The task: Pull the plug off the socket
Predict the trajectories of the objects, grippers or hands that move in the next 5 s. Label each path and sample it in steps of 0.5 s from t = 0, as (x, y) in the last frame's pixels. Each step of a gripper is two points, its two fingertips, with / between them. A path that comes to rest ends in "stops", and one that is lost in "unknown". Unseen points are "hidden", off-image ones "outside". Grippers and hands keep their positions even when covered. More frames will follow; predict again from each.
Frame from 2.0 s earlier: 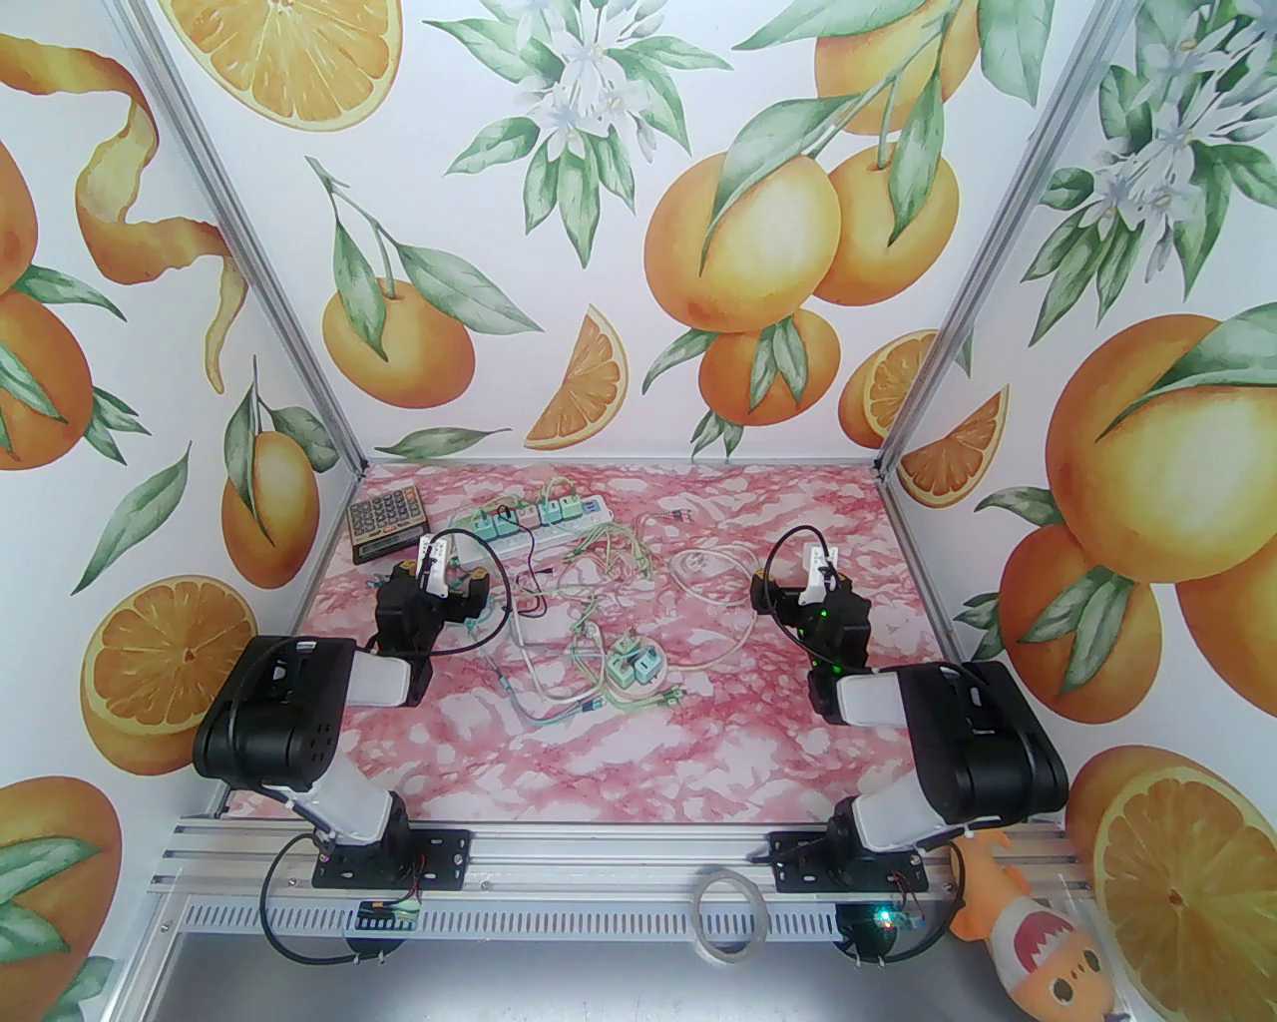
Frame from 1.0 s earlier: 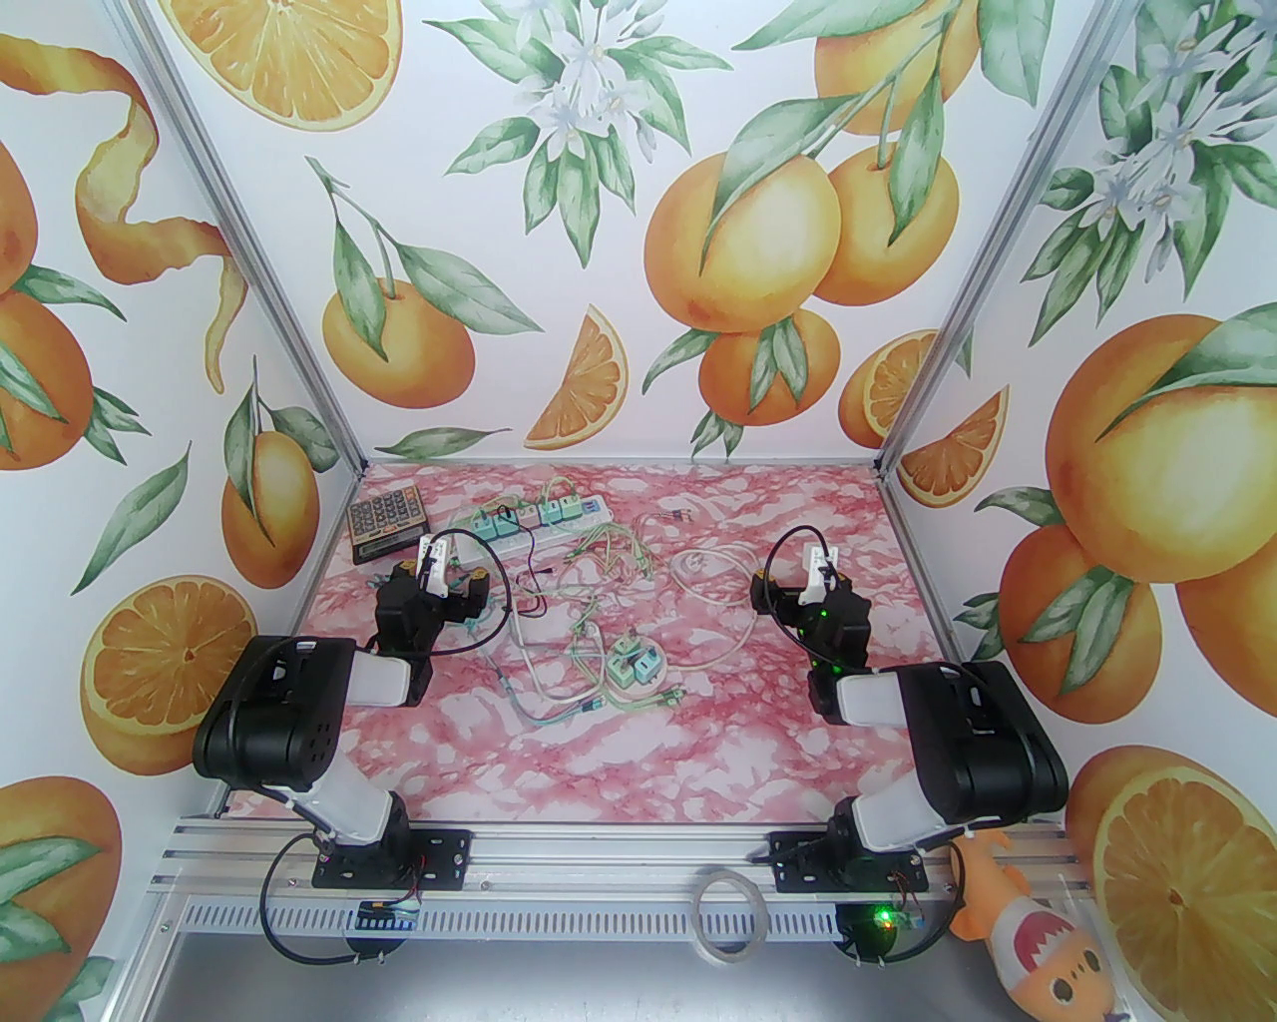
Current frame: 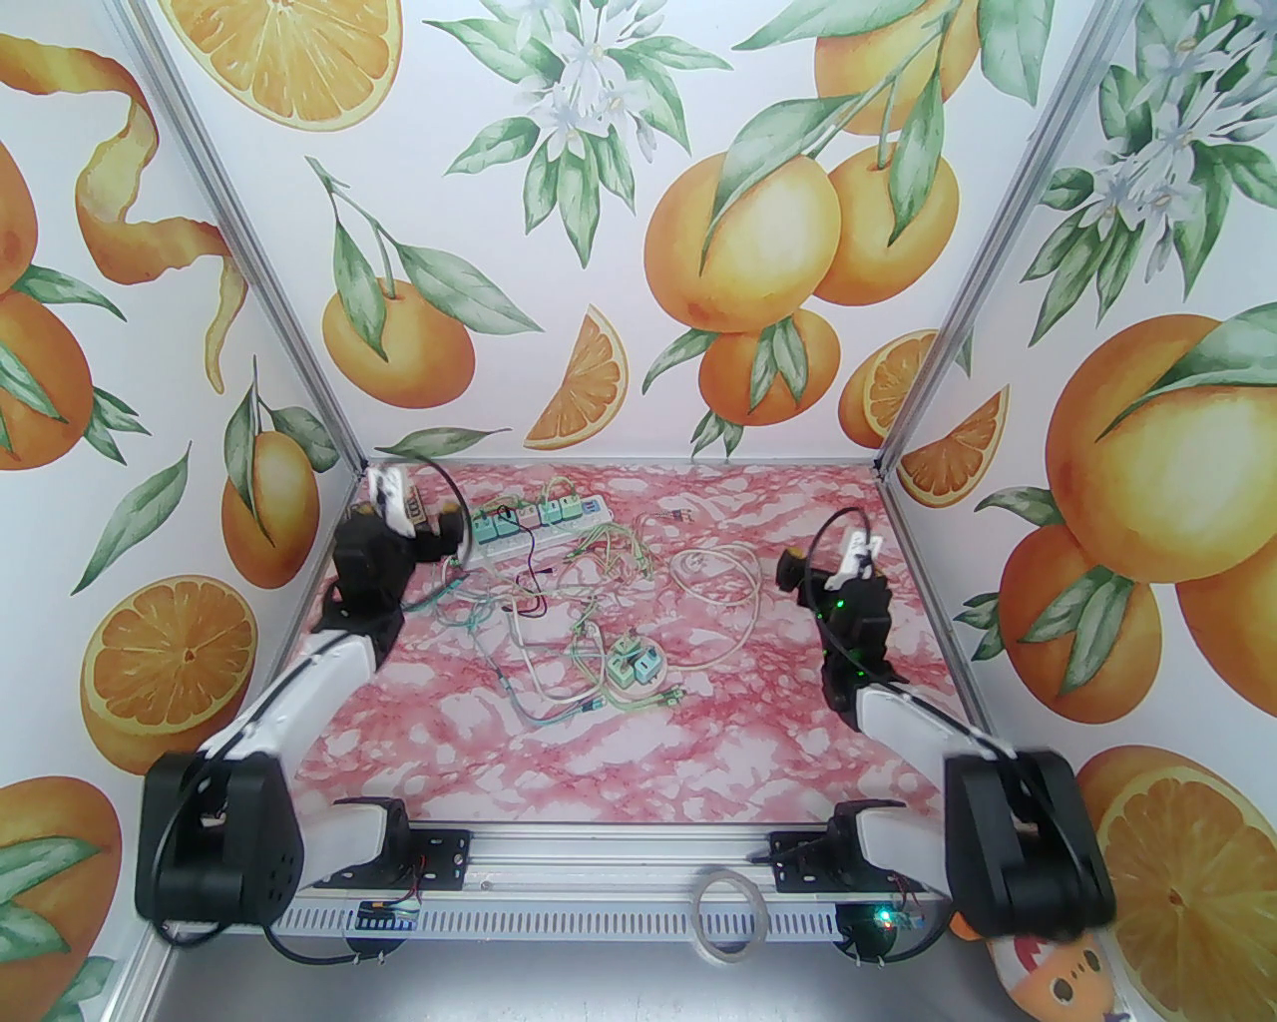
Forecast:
left gripper: (457, 509)/(451, 551) (447, 505)/(441, 547) (525, 573)/(523, 611) (547, 590)/(543, 628) (554, 602)/(548, 640) (556, 612)/(548, 651) (575, 640)/(564, 678) (603, 680)/(589, 714) (617, 693)/(601, 726) (604, 696)/(590, 729) (619, 674)/(616, 705)
right gripper: (784, 551)/(780, 589) (810, 517)/(800, 553) (707, 581)/(709, 617) (661, 649)/(671, 685) (631, 675)/(646, 709) (631, 667)/(645, 699) (632, 666)/(646, 698) (632, 665)/(646, 697) (634, 663)/(647, 696) (643, 654)/(653, 688) (664, 649)/(670, 686)

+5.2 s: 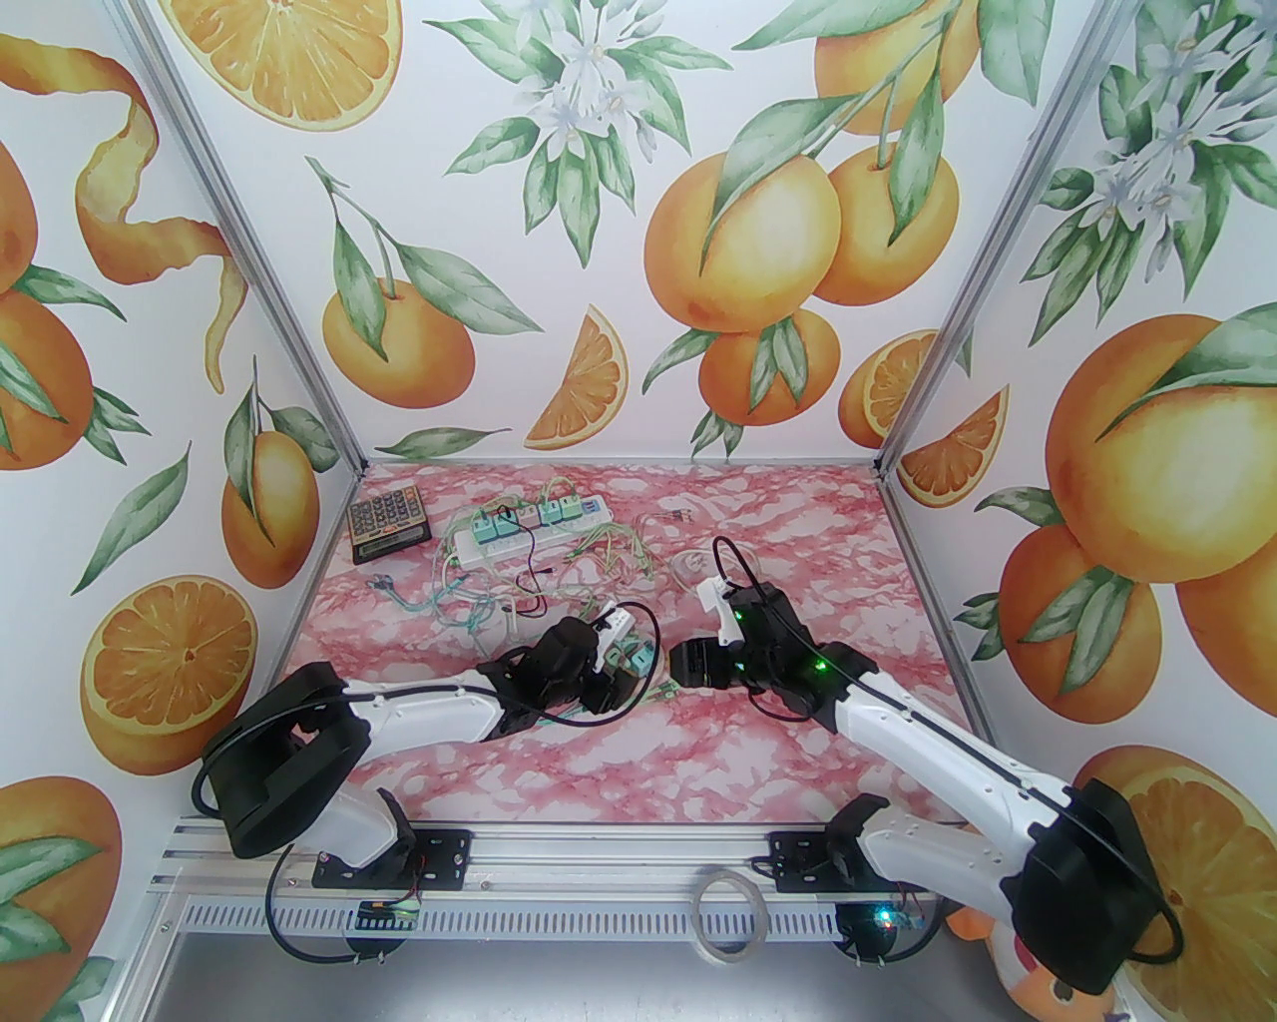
right gripper: (672, 647)/(676, 685) (662, 646)/(666, 681) (647, 642)/(651, 676) (643, 642)/(647, 672) stops

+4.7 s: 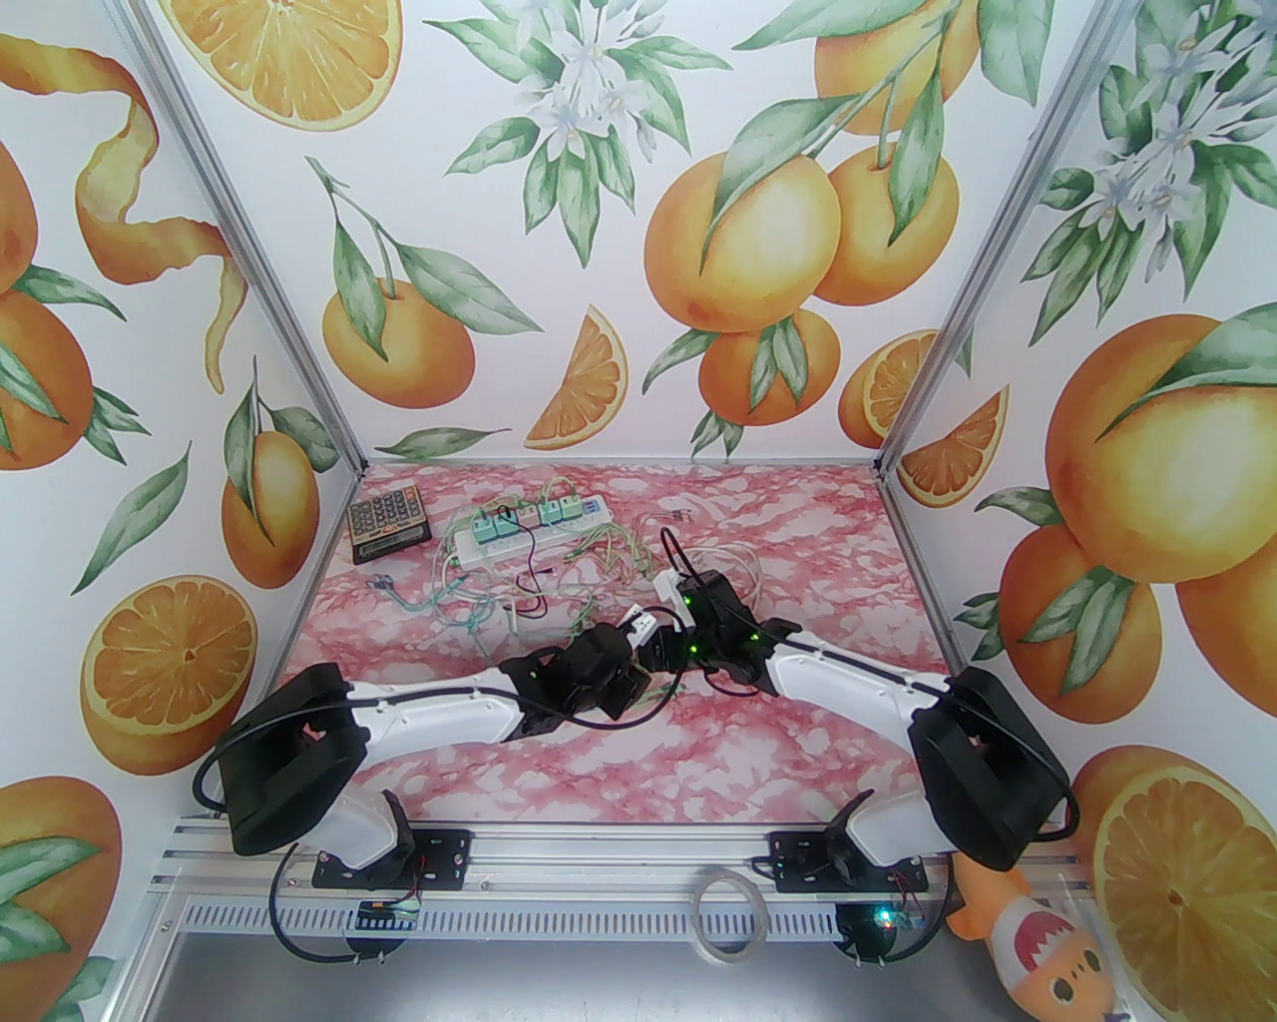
left gripper: (623, 661)/(638, 681) (615, 657)/(631, 677) (563, 657)/(573, 679) (512, 657)/(516, 681) (479, 662)/(480, 688) (474, 664)/(476, 692) (489, 636)/(492, 671) (498, 598)/(498, 636) (554, 614)/(548, 650) (578, 631)/(569, 668) (587, 653)/(577, 691)

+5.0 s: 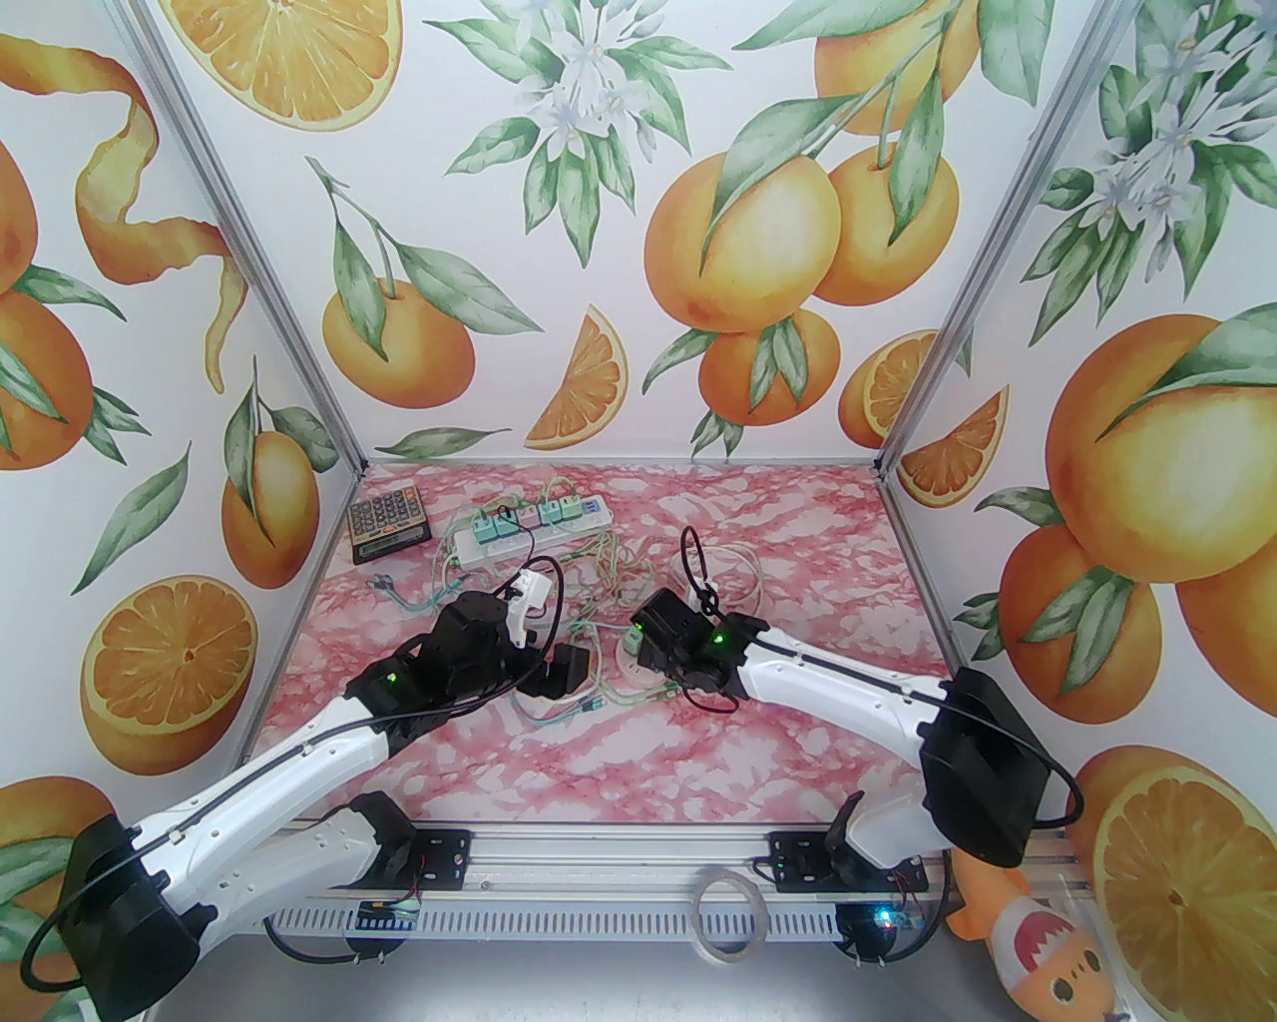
left gripper: (587, 653)/(577, 691) (587, 658)/(577, 695) (589, 664)/(578, 701) (595, 670)/(583, 706) (611, 664)/(602, 697) (625, 625)/(623, 655) (634, 627)/(632, 655) (643, 628)/(641, 655) stops

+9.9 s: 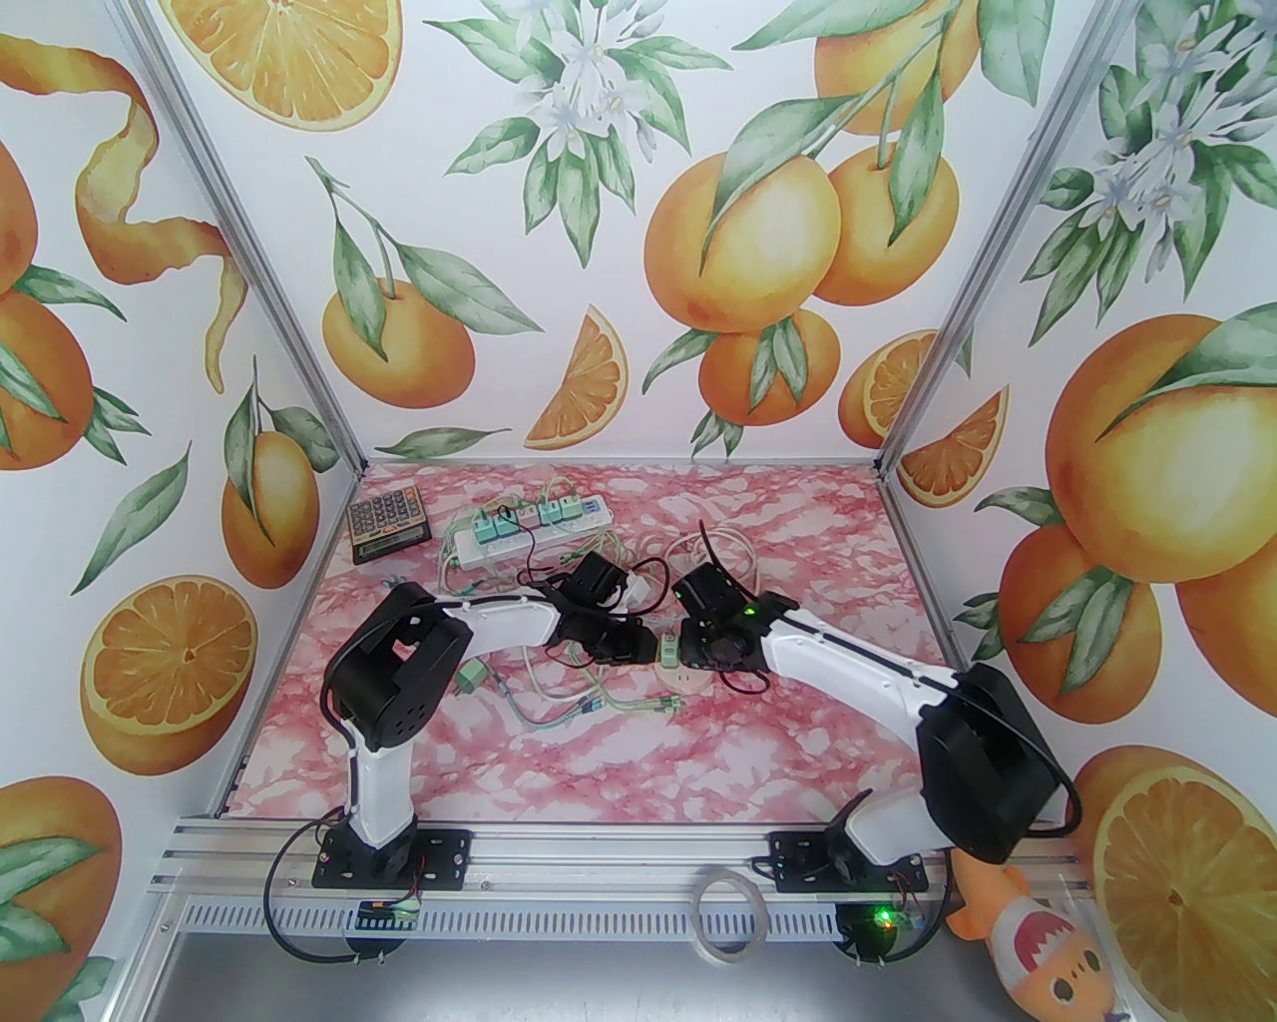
round pink socket: (682, 665) (674, 665) (657, 663) (654, 663) (656, 665) (656, 657) (655, 650) (651, 640) stops
light green plug: (670, 651) (663, 651) (645, 649) (642, 647) (644, 647) (643, 643) (641, 638) (637, 630) stops
left gripper: (666, 639)/(663, 663) (658, 637)/(654, 661) (629, 609)/(625, 639) (632, 623)/(629, 655) (644, 631)/(640, 659) (645, 623)/(641, 650) (646, 616)/(641, 640) (644, 606)/(638, 630) stops
right gripper: (684, 641)/(682, 667) (674, 643)/(672, 669) (658, 639)/(657, 665) (657, 639)/(654, 665) (658, 641)/(656, 667) (656, 633)/(655, 659) (653, 626)/(653, 652) (649, 616)/(649, 642) stops

